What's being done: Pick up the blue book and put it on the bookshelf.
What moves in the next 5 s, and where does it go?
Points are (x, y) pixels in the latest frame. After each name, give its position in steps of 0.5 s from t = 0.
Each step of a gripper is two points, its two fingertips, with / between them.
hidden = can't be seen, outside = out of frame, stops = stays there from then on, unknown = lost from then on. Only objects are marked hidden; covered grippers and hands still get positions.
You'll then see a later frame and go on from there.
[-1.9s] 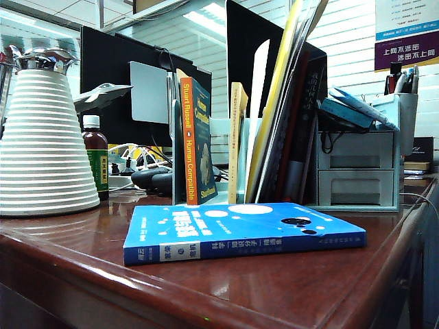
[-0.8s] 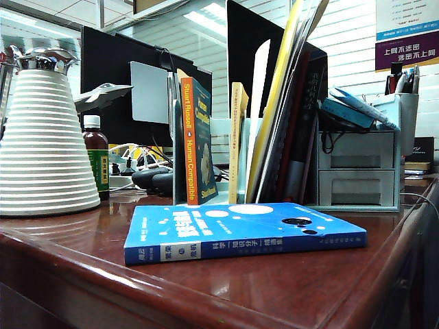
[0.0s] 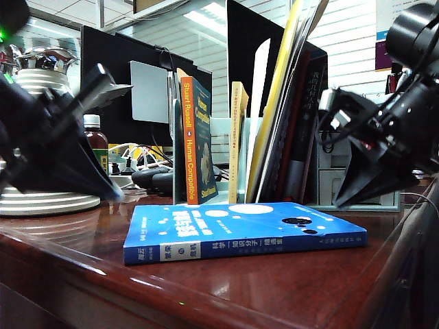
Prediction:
blue book: (237, 230) (237, 230) (234, 229) (216, 227) (209, 224) (208, 231) (203, 233) (198, 234) stops
robot's left gripper: (123, 197)/(123, 197) (135, 226)/(135, 226) (132, 225)/(132, 225) (138, 197)/(138, 197) (128, 178)/(128, 178) (91, 175)/(91, 175) (101, 209)/(113, 196) (72, 247)/(133, 183) (75, 278)/(139, 212) (102, 268)/(159, 193) (130, 197)/(166, 136)
robot's right gripper: (337, 206)/(337, 206) (349, 218)/(349, 218) (344, 226)/(344, 226) (328, 235)/(328, 235) (328, 217)/(328, 217) (315, 189)/(315, 189) (290, 216)/(290, 216) (283, 209)/(283, 209) (296, 216)/(296, 216) stops

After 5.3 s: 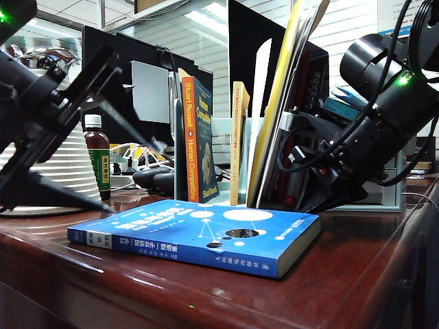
blue book: (199, 234) (199, 234) (199, 234) (200, 234) (202, 233) (204, 222) (201, 224) (199, 220) (198, 210) (199, 179) (197, 72)
robot's left gripper: (117, 211)/(159, 152) (100, 241)/(148, 186) (115, 248)/(159, 193) (116, 248)/(160, 193) (121, 242)/(163, 188) (147, 204)/(179, 150) (142, 228)/(177, 174) (145, 231)/(178, 179) (161, 205)/(164, 200) (172, 167)/(175, 162) (171, 2)/outside
robot's right gripper: (298, 217)/(298, 217) (297, 217)/(297, 217) (287, 217)/(287, 217) (288, 223)/(288, 223) (276, 230)/(276, 230) (268, 232)/(268, 232) (266, 231)/(266, 231) (264, 230)/(264, 230) (262, 229)/(262, 229) (280, 178)/(280, 178) (288, 93)/(288, 93)

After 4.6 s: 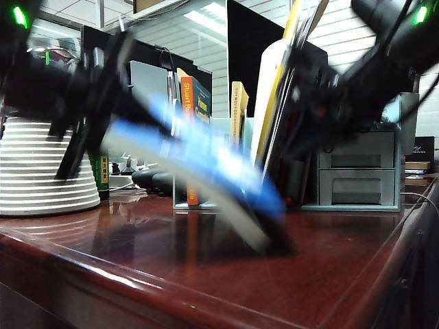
blue book: (199, 171) (196, 36) (183, 2) (186, 22) (205, 27) (215, 28) (208, 31) (208, 48) (219, 97) (229, 131) (233, 134)
robot's left gripper: (176, 136)/(179, 131) outside outside outside (195, 32)/(198, 30) (207, 8)/(211, 7) (194, 9)/(197, 8) (200, 38)/(203, 37) (209, 50)/(218, 46) (211, 62)/(220, 58) (197, 26)/(206, 23)
robot's right gripper: (285, 156)/(285, 156) (288, 73)/(288, 73) (293, 31)/(293, 31) (293, 15)/(293, 15) outside outside outside outside outside outside outside

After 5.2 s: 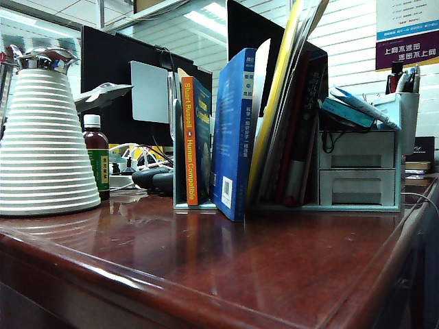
blue book: (233, 134) (233, 134) (232, 134) (229, 132) (223, 131) (221, 134) (217, 135) (209, 132) (216, 132) (217, 134) (213, 136)
robot's left gripper: outside (243, 7)/outside (239, 80)/(291, 65) (235, 92)/(246, 90) (215, 91)/(220, 90) (225, 116)/(235, 115) (212, 115)/(216, 114) (203, 107)/(206, 106) (214, 108)/(218, 108) (209, 93)/(228, 88) (189, 4)/outside

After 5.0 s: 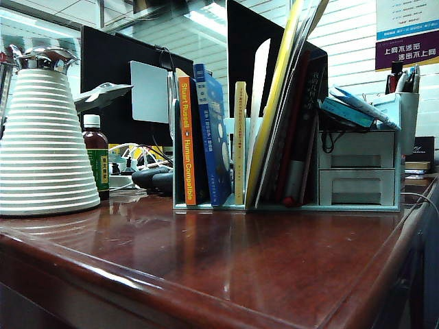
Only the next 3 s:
robot's left gripper: (190, 8)/(209, 3) outside outside (9, 90)/(9, 90) outside outside outside

